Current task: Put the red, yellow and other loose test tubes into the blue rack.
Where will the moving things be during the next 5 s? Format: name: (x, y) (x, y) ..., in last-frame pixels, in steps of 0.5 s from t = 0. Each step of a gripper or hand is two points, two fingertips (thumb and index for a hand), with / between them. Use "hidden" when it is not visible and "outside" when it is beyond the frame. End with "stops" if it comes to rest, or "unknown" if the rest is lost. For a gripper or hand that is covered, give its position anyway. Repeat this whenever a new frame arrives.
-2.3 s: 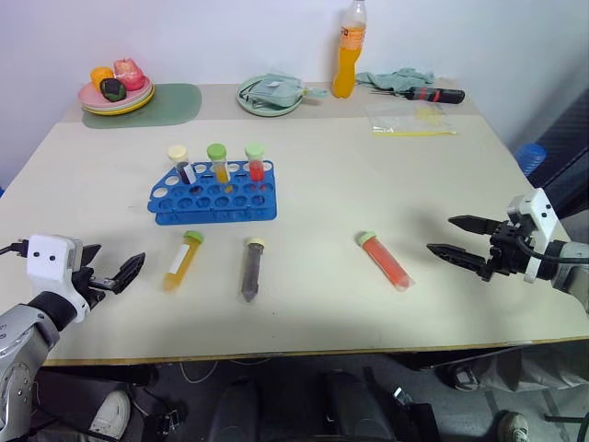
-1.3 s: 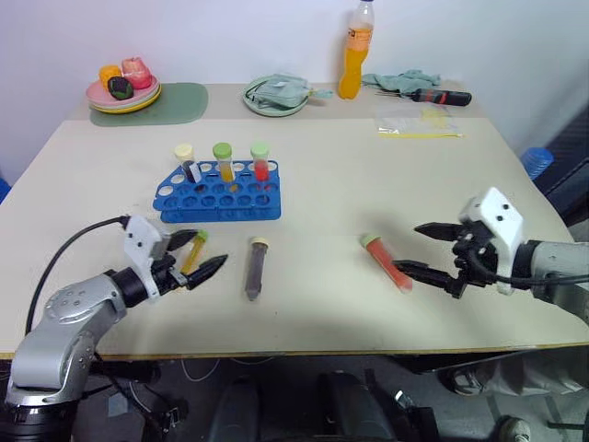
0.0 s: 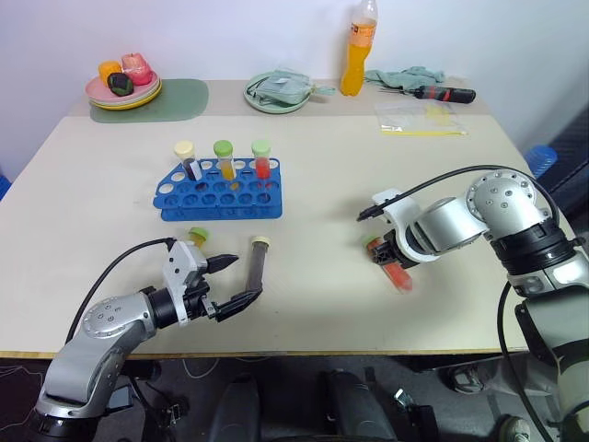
red test tube with green cap: (388, 262) (340, 232) (288, 198) (246, 170) (246, 172) (249, 178) (252, 188) stops
yellow test tube with green cap: (188, 258) (185, 258) (182, 259) (179, 260) (179, 260) (179, 260) (179, 260) (179, 260) (178, 259) (177, 258) (170, 259)
black and red screwdriver: (436, 94) (432, 94) (427, 93) stops
crumpled teal cloth: (404, 78) (400, 78) (395, 78) stops
left gripper: (239, 257)/(262, 290) (215, 245)/(244, 272) (186, 230)/(221, 248) (163, 217)/(203, 227) (169, 219)/(209, 231) (171, 222)/(209, 234) (172, 219)/(209, 235) (183, 225)/(202, 230) (183, 232)/(196, 238) (180, 240)/(190, 248) (171, 247)/(181, 257)
right gripper: (383, 245)/(373, 258) (339, 217)/(326, 228) (290, 185)/(274, 194) (251, 159)/(232, 168) (252, 161)/(233, 169) (257, 168)/(236, 176) (264, 158)/(239, 188) (288, 189)/(275, 234) (291, 210)/(284, 259) (289, 225)/(284, 276) (285, 235)/(281, 287)

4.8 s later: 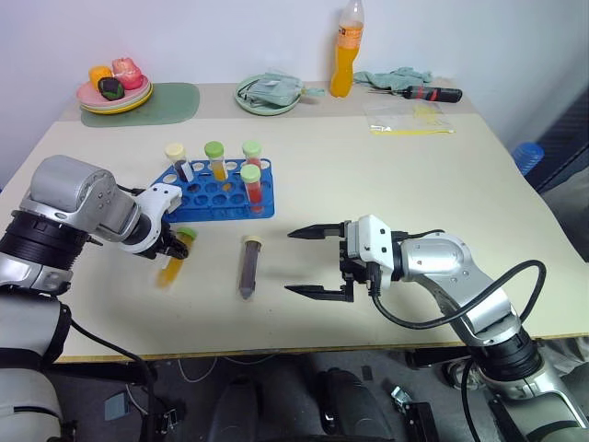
red test tube with green cap: (253, 190) (259, 189) stops
yellow test tube with green cap: (176, 257) (163, 223) (183, 169) (221, 171) (224, 171) (223, 181) (225, 187) stops
dark test tube with cream cap: (248, 267) (254, 266) (259, 265) (255, 265) (255, 265) (255, 265) (256, 265) (273, 269) (300, 275) (323, 280) (320, 278)
black and red screwdriver: (424, 94) (431, 96) (440, 98) stops
crumpled teal cloth: (391, 78) (400, 80) (409, 83) (402, 82) stops
left gripper: (178, 244)/(187, 254) (158, 212)/(174, 220) (170, 161)/(193, 165) (209, 167)/(230, 168) (212, 167)/(232, 169) (210, 172)/(237, 175) (201, 207)/(234, 210) (203, 228)/(232, 232) (217, 230)/(237, 236) (225, 234)/(238, 241) (219, 243)/(232, 250)
right gripper: (287, 235)/(284, 286) (285, 220)/(274, 267) (283, 198)/(262, 238) (277, 201)/(257, 242) (279, 201)/(259, 241) (279, 201)/(258, 241) (290, 210)/(276, 255) (304, 221)/(296, 267) (316, 230)/(310, 274) (324, 237)/(320, 280) (319, 234)/(318, 277)

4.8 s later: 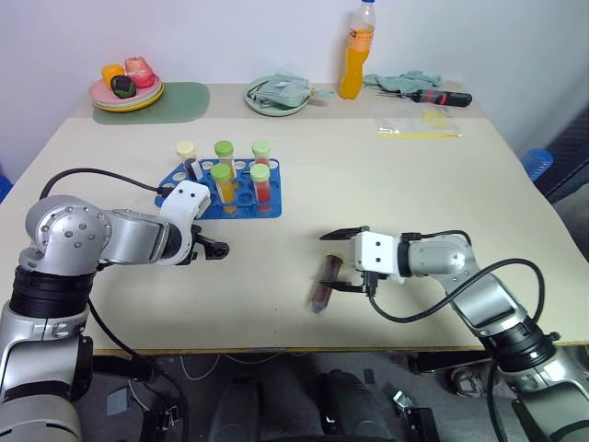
dark test tube with cream cap: (327, 281) (310, 274) (306, 274) (276, 262) (251, 260) (246, 258) (241, 252) (205, 217) (129, 155) (181, 165) (188, 169)
black and red screwdriver: (434, 97) (437, 98) (434, 97) (437, 98) (435, 97) (435, 97) (495, 74) (572, 48) hidden hidden hidden
crumpled teal cloth: (402, 82) (405, 82) (402, 82) (405, 82) (403, 82) (403, 82) (403, 83) (405, 85) (417, 88) (405, 85) (405, 85)
left gripper: (216, 243)/(229, 250) (224, 243)/(237, 250) (238, 247)/(253, 253) (249, 244)/(264, 250) (259, 236)/(275, 245) (247, 233)/(269, 240) (238, 235)/(254, 243) (199, 208)/(215, 212) (119, 145)/(139, 144) (168, 156)/(189, 155) (174, 160)/(195, 159)
right gripper: (319, 239)/(318, 282) (318, 227)/(317, 271) (315, 242)/(312, 284) (291, 228)/(289, 270) (321, 222)/(318, 263) (318, 226)/(315, 268) (318, 230)/(314, 272) (313, 228)/(308, 271) (298, 220)/(287, 262) (302, 222)/(289, 263) (305, 224)/(293, 265)
human hand: outside outside outside outside outside (480, 77)/(467, 78) (521, 64)/(508, 64) (580, 48)/(571, 61) outside outside outside

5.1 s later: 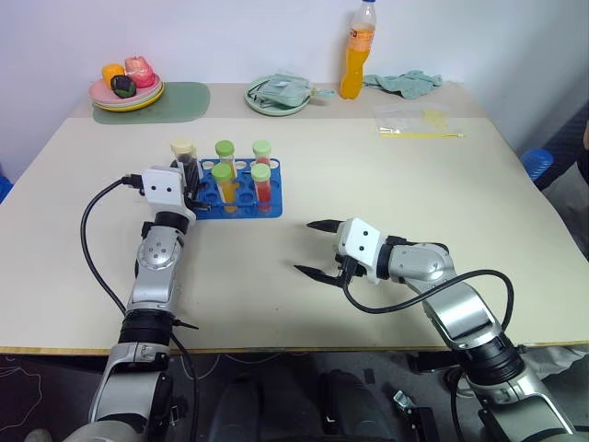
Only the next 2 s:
dark test tube with cream cap: (190, 169) (188, 171) (190, 180) (183, 186) (185, 185)
left gripper: (176, 160)/(196, 160) (175, 163)/(196, 164) (178, 168)/(205, 170) (140, 201)/(182, 213) (131, 236)/(169, 251)
right gripper: (306, 225)/(294, 265) (296, 224)/(283, 266) (301, 227)/(287, 268) (352, 214)/(334, 248) (406, 204)/(385, 231)
human hand: outside (583, 168)/(575, 180) outside outside (574, 169)/(564, 169)

